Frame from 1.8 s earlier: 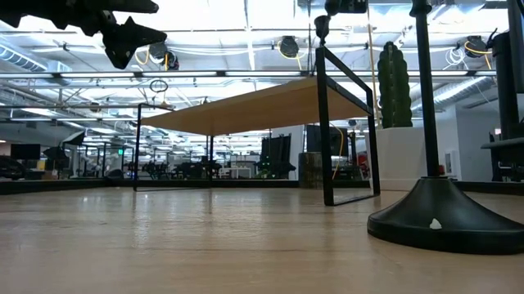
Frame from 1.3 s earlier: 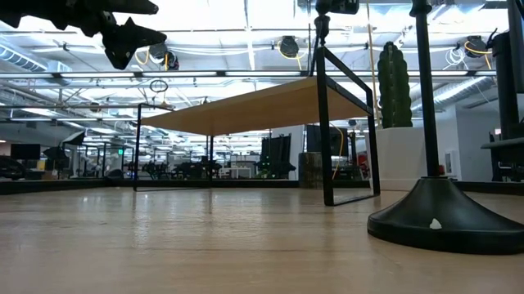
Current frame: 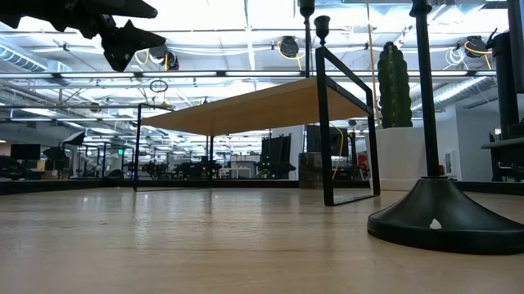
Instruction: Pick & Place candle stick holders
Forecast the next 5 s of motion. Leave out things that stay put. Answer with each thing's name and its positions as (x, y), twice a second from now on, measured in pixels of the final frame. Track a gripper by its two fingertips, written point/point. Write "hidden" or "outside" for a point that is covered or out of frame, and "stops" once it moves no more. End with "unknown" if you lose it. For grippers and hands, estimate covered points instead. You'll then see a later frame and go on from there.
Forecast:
black candlestick holder: (436, 135) (436, 135) (436, 135) (436, 135) (436, 135) (421, 114) (397, 80) (372, 46) hidden hidden hidden
robot's left gripper: (165, 41)/(156, 14) (165, 40)/(156, 14) (161, 36)/(148, 8) stops
robot's right gripper: outside outside outside outside outside outside outside/(410, 21) outside outside outside outside

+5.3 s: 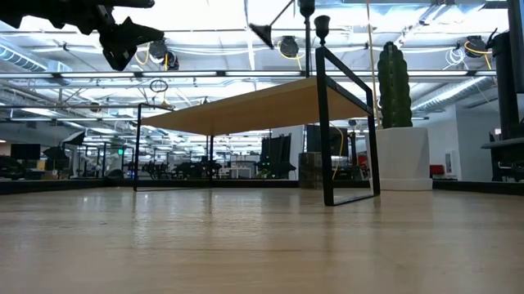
black candlestick holder: (278, 16) (282, 43) (284, 46) (284, 48) (282, 48) (278, 47) (275, 46) (272, 44) (271, 43) (270, 41) (265, 41)
robot's left gripper: (164, 34)/(153, 4) (167, 38)/(160, 9) (168, 39)/(163, 12) (169, 39)/(163, 12) (171, 33)/(165, 6) (175, 26)/outside (199, 14)/outside (241, 14)/outside (256, 29)/(268, 17) (273, 20)/(282, 5) (278, 31)/(287, 16)
robot's right gripper: outside (304, 12)/(304, 13) (305, 10)/(305, 11) (307, 21)/(307, 22) (302, 17)/(302, 18) (299, 16)/(299, 16) (296, 15)/(296, 15) (295, 12)/(295, 13) (294, 12)/(294, 13) (293, 12)/(293, 12) (290, 8)/(290, 9)

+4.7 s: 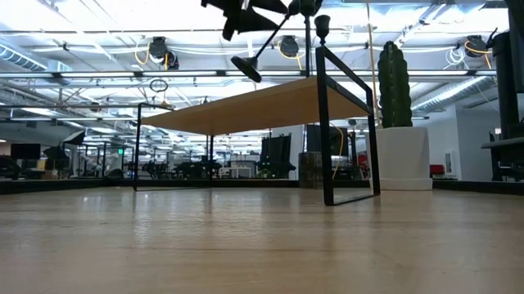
black candlestick holder: (269, 41) (263, 41) (257, 42) (254, 40) (251, 40) (247, 48) (251, 50) (264, 39) (261, 35) (274, 49) (276, 53)
robot's left gripper: (278, 27)/(287, 12) (278, 32)/(287, 18) (277, 38)/(283, 27) (280, 32)/(282, 29) (281, 30)/(281, 29) (275, 41)/(275, 40) (274, 38)/(275, 38) (283, 21)/(283, 21) (276, 18)/(276, 17) (287, 32)/(287, 31) (291, 37)/(291, 36)
robot's right gripper: (292, 11)/(292, 12) (289, 5)/(289, 6) (280, 14)/(279, 14) (278, 12)/(278, 13) (276, 8)/(275, 10) (279, 10)/(277, 17) outside outside stops

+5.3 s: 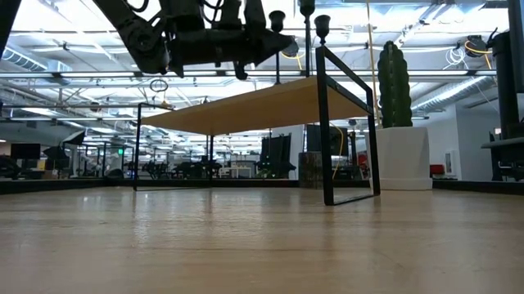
robot's left gripper: (291, 41)/(292, 40) (297, 51)/(297, 50) (296, 54)/(298, 49) (295, 58)/(301, 48) (294, 65)/(303, 52) (276, 74)/(287, 58) (239, 83)/(251, 64) (224, 76)/(235, 55) (223, 78)/(234, 54) (219, 82)/(231, 58) (219, 82)/(231, 58)
robot's right gripper: outside outside outside outside outside outside outside outside (303, 39)/(306, 42) (309, 78)/(312, 80) (309, 89)/(312, 91)

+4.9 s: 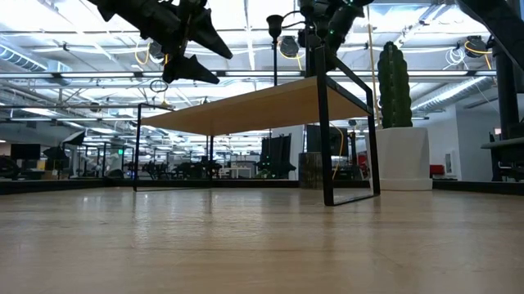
grey cylindrical candle holder: (312, 171) (312, 171) (312, 171) (312, 171) (312, 171) (312, 171) (312, 171) (312, 171) (314, 171) (311, 137) (308, 94)
robot's right gripper: (308, 81)/(311, 83) (315, 114)/(319, 116) (319, 130)/(324, 132) (317, 131)/(323, 133) (314, 130)/(320, 132) (319, 138)/(326, 140) (320, 144)/(326, 146) (323, 154)/(332, 156) (328, 162)/(331, 162) (329, 149)/(329, 149) (328, 105)/(328, 105)

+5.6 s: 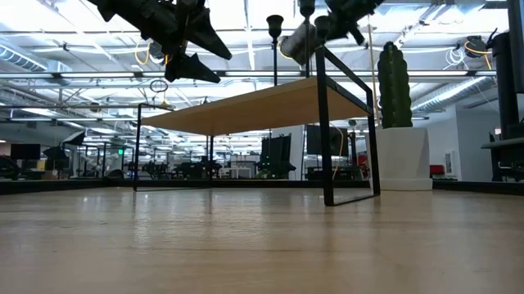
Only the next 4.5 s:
grey cylindrical candle holder: (303, 43) (265, 27) (253, 53) (253, 50) (252, 48) (250, 45) (248, 43) (246, 41) (242, 39) (237, 34)
robot's left gripper: (220, 81)/(230, 58) (213, 90)/(225, 66) (177, 97)/(193, 76) (199, 63)/(212, 38) (209, 35)/(220, 6) (207, 21)/(220, 1) (209, 23)/outside (225, 45)/(241, 23) (228, 50)/(242, 29) (231, 49)/(243, 25)
robot's right gripper: (317, 38)/(317, 38) (278, 24)/(278, 24) (265, 49)/(265, 49) (261, 46)/(261, 46) (260, 43)/(260, 43) (258, 42)/(258, 42) (258, 42)/(258, 42) (255, 38)/(255, 38) (247, 34)/(247, 34) (242, 29)/(242, 29)

